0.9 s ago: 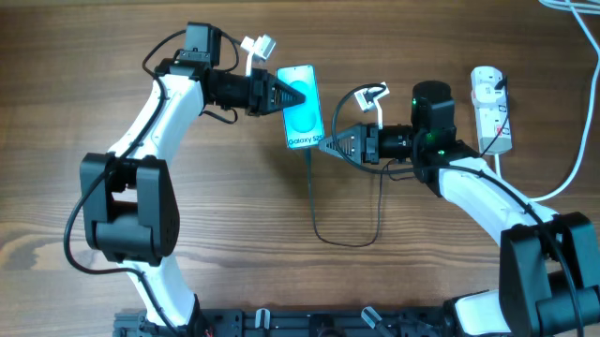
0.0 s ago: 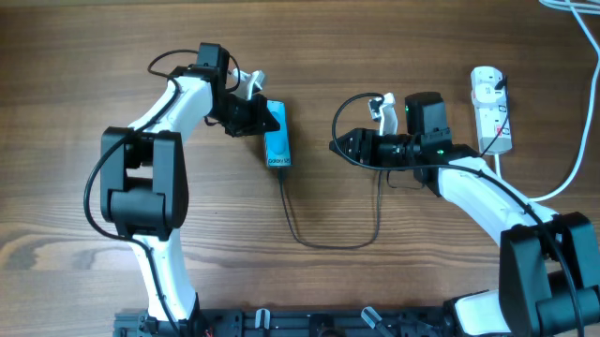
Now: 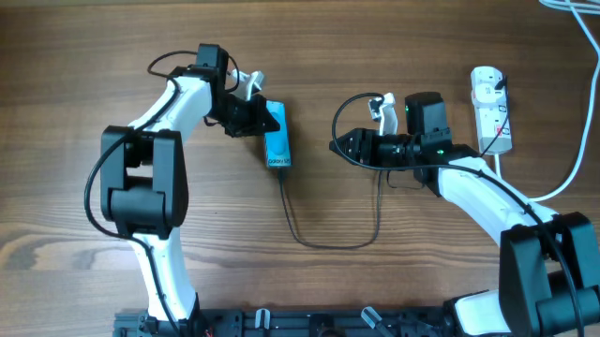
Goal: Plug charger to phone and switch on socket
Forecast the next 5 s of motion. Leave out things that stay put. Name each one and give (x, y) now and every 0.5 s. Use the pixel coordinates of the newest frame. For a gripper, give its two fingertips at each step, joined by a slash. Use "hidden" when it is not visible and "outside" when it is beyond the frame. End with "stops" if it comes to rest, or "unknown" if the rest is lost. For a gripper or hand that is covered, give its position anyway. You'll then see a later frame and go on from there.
Galaxy phone with turquoise screen: (277, 134) (281, 138) (286, 142) stops
robot's left gripper: (278, 129)/(278, 129) (268, 135)/(274, 134) (265, 135)/(277, 132) (232, 79)/(273, 81) stops
robot's right gripper: (331, 146)/(348, 148) (332, 147)/(349, 149) (332, 147)/(349, 149) (340, 150)/(357, 150) (430, 151)/(438, 152) (560, 115)/(560, 115) (527, 100)/(527, 100) (511, 104)/(511, 104) (505, 103)/(505, 104) (502, 109)/(502, 109) (535, 126)/(536, 126)

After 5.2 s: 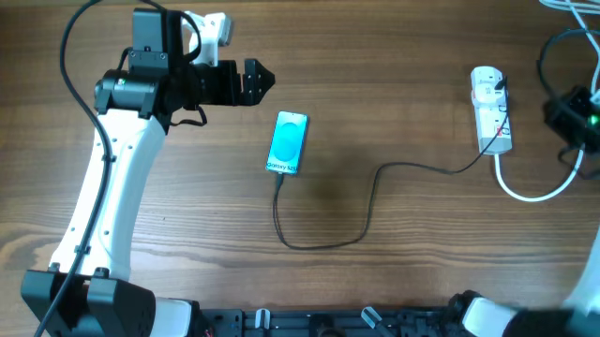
robot's left gripper: (231, 80)/(272, 81) (231, 80)/(272, 81) (231, 80)/(272, 81) (231, 80)/(272, 81) (231, 80)/(272, 81) (231, 80)/(272, 81) (231, 80)/(272, 81) (224, 88)/(266, 90) (184, 143)/(236, 163) (191, 173)/(239, 192) (186, 173)/(236, 190)
robot's right gripper: (548, 104)/(551, 107) (486, 173)/(544, 182) (466, 179)/(524, 179) (424, 175)/(484, 152) (424, 174)/(484, 157) (415, 176)/(471, 160) (410, 182)/(462, 166) stops

